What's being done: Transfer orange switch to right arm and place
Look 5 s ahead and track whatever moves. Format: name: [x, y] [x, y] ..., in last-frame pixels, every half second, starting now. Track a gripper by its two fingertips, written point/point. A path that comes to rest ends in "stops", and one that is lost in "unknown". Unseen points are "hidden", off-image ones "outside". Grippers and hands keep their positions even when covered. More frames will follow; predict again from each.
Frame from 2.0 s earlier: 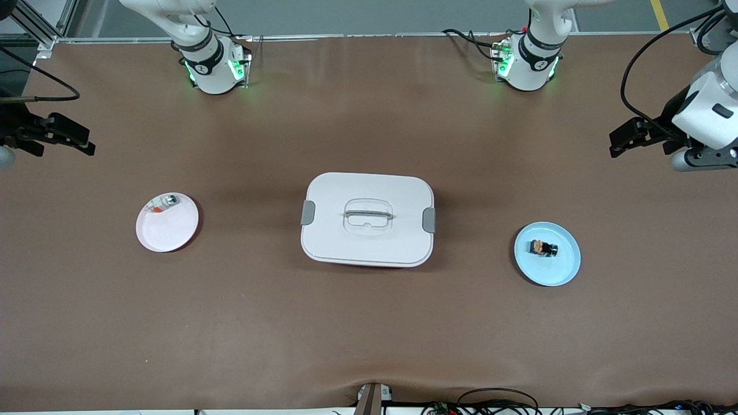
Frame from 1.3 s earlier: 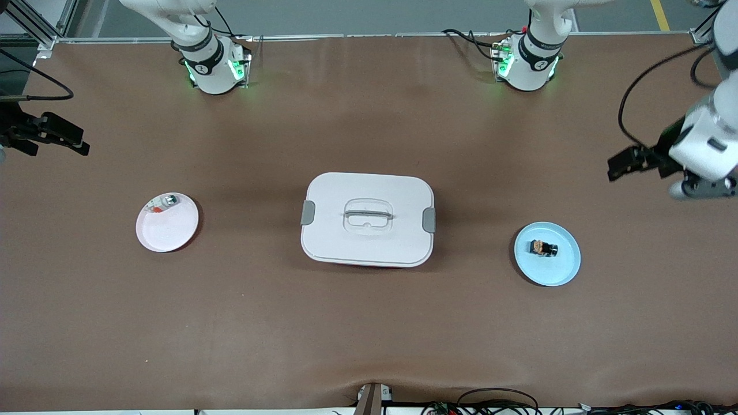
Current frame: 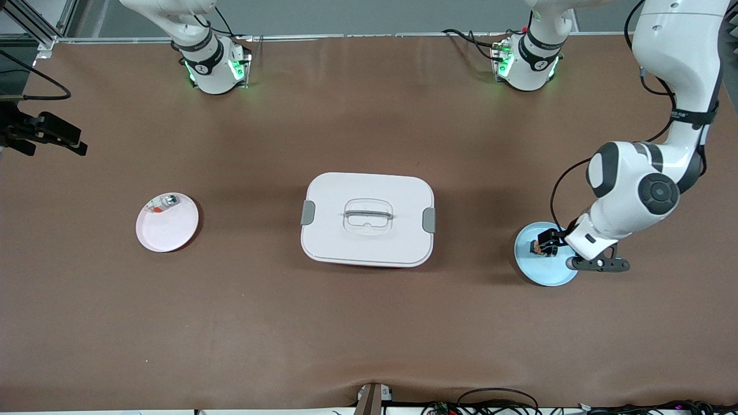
orange and black switch: [544, 248] [544, 248] [544, 248] [544, 248] [546, 249] [547, 243] [533, 223] [507, 207] [482, 197] [444, 191] [392, 190]
robot's left gripper: [543, 247]/[576, 249] [534, 245]/[566, 249] [530, 245]/[560, 249] [529, 246]/[555, 251] [532, 250]/[555, 253] [533, 249]/[557, 250] [526, 225]/[552, 220] [500, 212]/[523, 200] [470, 201]/[489, 183] [447, 197]/[459, 173] [384, 195]/[393, 168]
robot's right gripper: [37, 151]/[85, 151] [37, 151]/[85, 151] [37, 151]/[85, 151] [37, 151]/[85, 151] [37, 151]/[85, 151] [40, 154]/[88, 153] [72, 154]/[120, 149] [182, 131]/[224, 128] [261, 122]/[294, 118] [314, 125]/[339, 123] [341, 134]/[364, 134]

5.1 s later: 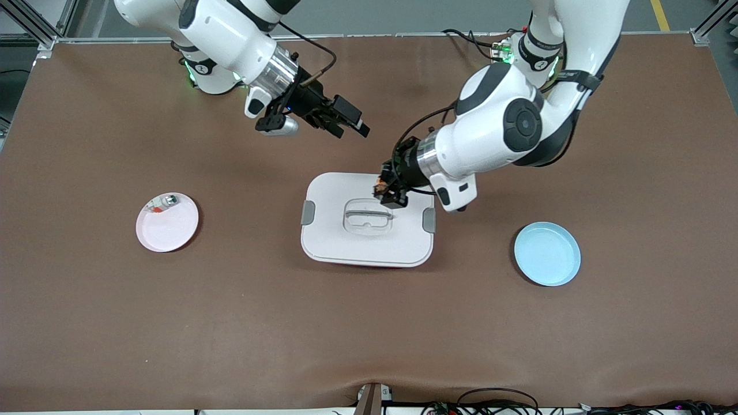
orange and black switch: [384, 190] [368, 188] [361, 185] [355, 181] [348, 177] [346, 176] [346, 176] [344, 176] [320, 164] [272, 156] [212, 167]
robot's left gripper: [377, 195]/[385, 168] [362, 193]/[369, 166] [355, 190]/[362, 162] [344, 185]/[352, 158] [343, 184]/[351, 157] [342, 184]/[350, 157] [342, 184]/[350, 158] [344, 193]/[354, 156] [373, 216]/[383, 180] [463, 229]/[486, 199] [553, 227]/[586, 205]
robot's right gripper: [343, 136]/[367, 135] [341, 160]/[368, 155] [320, 180]/[346, 176] [335, 175]/[360, 174] [341, 173]/[364, 172] [349, 175]/[359, 175] [349, 175]/[359, 175] [348, 176]/[357, 176] [325, 162]/[336, 160] [265, 151]/[279, 146] [199, 169]/[211, 159]

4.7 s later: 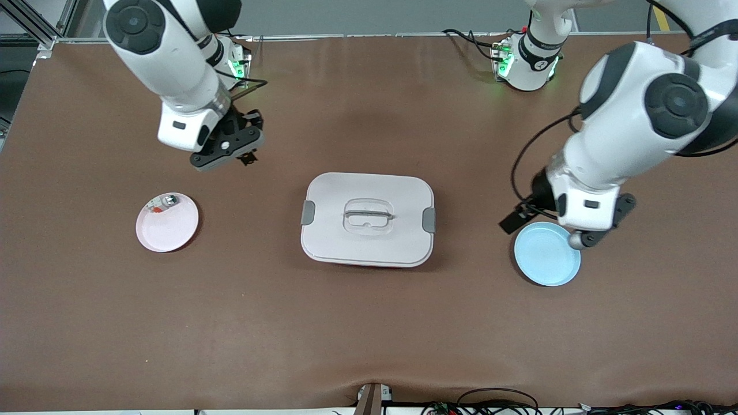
orange and black switch: [248, 157] [185, 175] [147, 200] [146, 207] [153, 216] [162, 224] [168, 225] stops
robot's left gripper: [505, 227]/[534, 202] [565, 224]/[599, 202] [588, 210]/[630, 196] [591, 197]/[637, 190] [624, 185]/[672, 179] [610, 159]/[660, 154] [635, 157]/[686, 154] [638, 152]/[689, 149] [629, 145]/[680, 143] [621, 142]/[671, 141] [618, 142]/[668, 142]
robot's right gripper: [237, 155]/[251, 149] [174, 178]/[184, 166] [138, 205]/[143, 192] [138, 214]/[142, 202] [149, 223]/[152, 212] [157, 232]/[160, 221] [164, 231]/[167, 221] [167, 230]/[170, 220] [165, 234]/[170, 217] [158, 247]/[161, 219] [153, 251]/[157, 223]

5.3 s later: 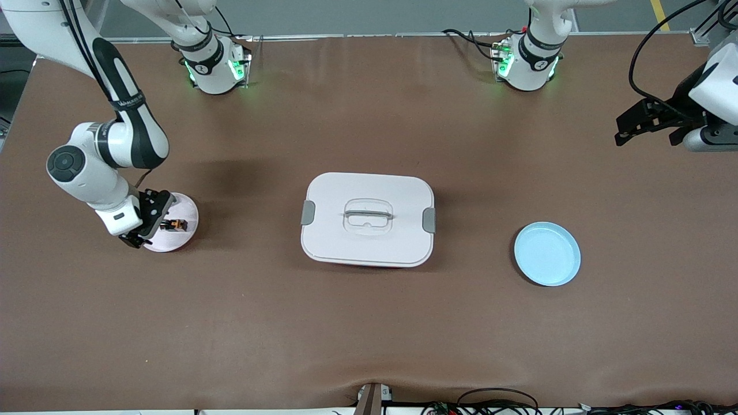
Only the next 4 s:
robot's right gripper: [148, 242]/[163, 214] [142, 233]/[172, 214] [141, 223]/[175, 222] [117, 214]/[155, 215] [82, 200]/[125, 201] [57, 184]/[103, 186] [49, 181]/[96, 183] [47, 177]/[95, 179] [34, 162]/[82, 165]

